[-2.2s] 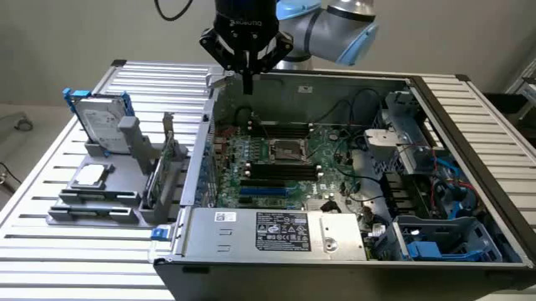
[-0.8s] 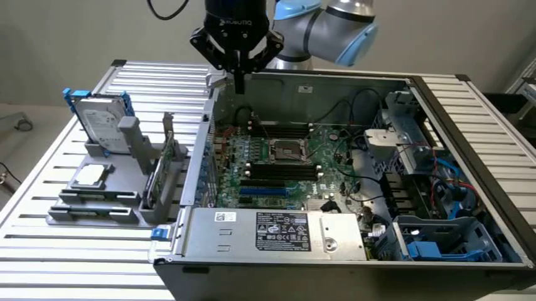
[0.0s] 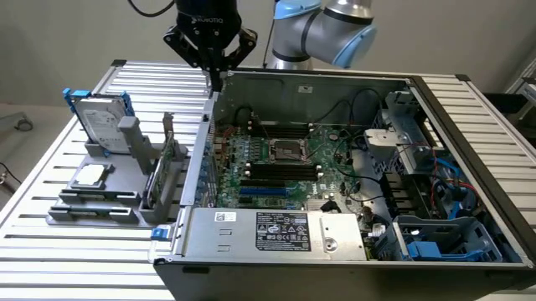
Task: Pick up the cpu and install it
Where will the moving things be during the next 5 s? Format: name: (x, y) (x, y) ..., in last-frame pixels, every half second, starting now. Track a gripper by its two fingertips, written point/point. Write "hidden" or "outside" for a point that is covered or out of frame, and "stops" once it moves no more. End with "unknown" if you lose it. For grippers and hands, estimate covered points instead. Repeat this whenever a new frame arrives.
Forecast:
gripper: (218, 89)/(218, 89) (204, 88)/(204, 88) (190, 88)/(189, 88) (175, 88)/(175, 88) (161, 87)/(160, 87) (146, 87)/(146, 87) (131, 87)/(131, 87) (117, 87)/(117, 87) (103, 86)/(103, 86) (89, 86)/(89, 86) (76, 87)/(76, 87)

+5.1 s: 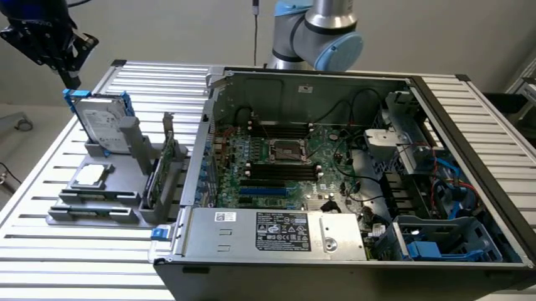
gripper: (75, 87)/(75, 87) (73, 89)/(73, 88) (72, 90)/(71, 90) (72, 93)/(71, 93) (73, 96)/(73, 96) (72, 98)/(72, 98) (72, 98)/(72, 98) (72, 98)/(72, 98) (75, 98)/(69, 98) (81, 98)/(63, 98) (86, 99)/(57, 99)

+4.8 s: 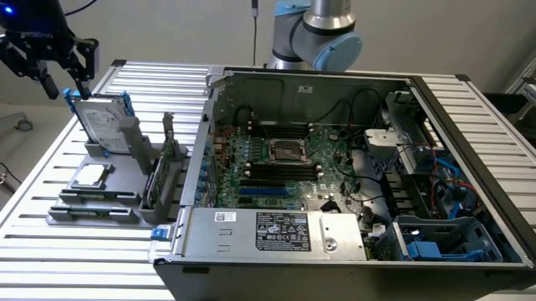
gripper: (85, 98)/(57, 97) (89, 102)/(57, 101) (90, 106)/(60, 105) (91, 113)/(61, 111) (90, 119)/(61, 117) (90, 125)/(60, 123) (90, 131)/(60, 129) (91, 136)/(62, 134) (92, 140)/(63, 139) (92, 144)/(64, 143) (93, 148)/(65, 147)

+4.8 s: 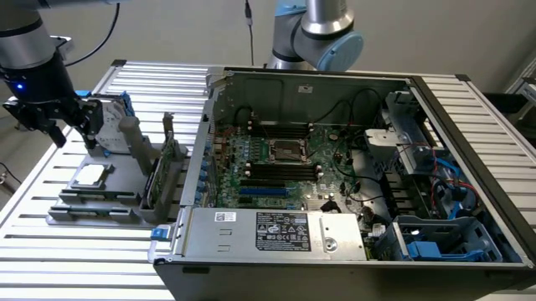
gripper: (92, 147)/(64, 145) (93, 151)/(66, 150) (96, 155)/(68, 154) (97, 159)/(70, 158) (98, 163)/(71, 162) (99, 167)/(73, 166) (101, 168)/(75, 168) stops

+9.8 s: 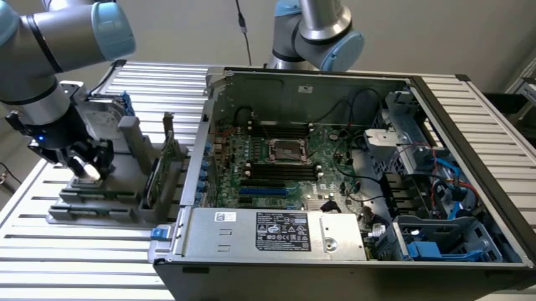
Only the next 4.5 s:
silver square CPU: (90, 174) (89, 172) (87, 169) (85, 166) (81, 161) (78, 156) (75, 151) (71, 145) (67, 140) (63, 135)
gripper: (104, 175)/(82, 174) (104, 172)/(82, 171) (103, 170)/(80, 168) (100, 167)/(78, 166) (97, 162)/(74, 160) (94, 158)/(70, 156) (92, 155)/(67, 153) (89, 152)/(64, 150) (85, 146)/(59, 145) (80, 138)/(54, 136)

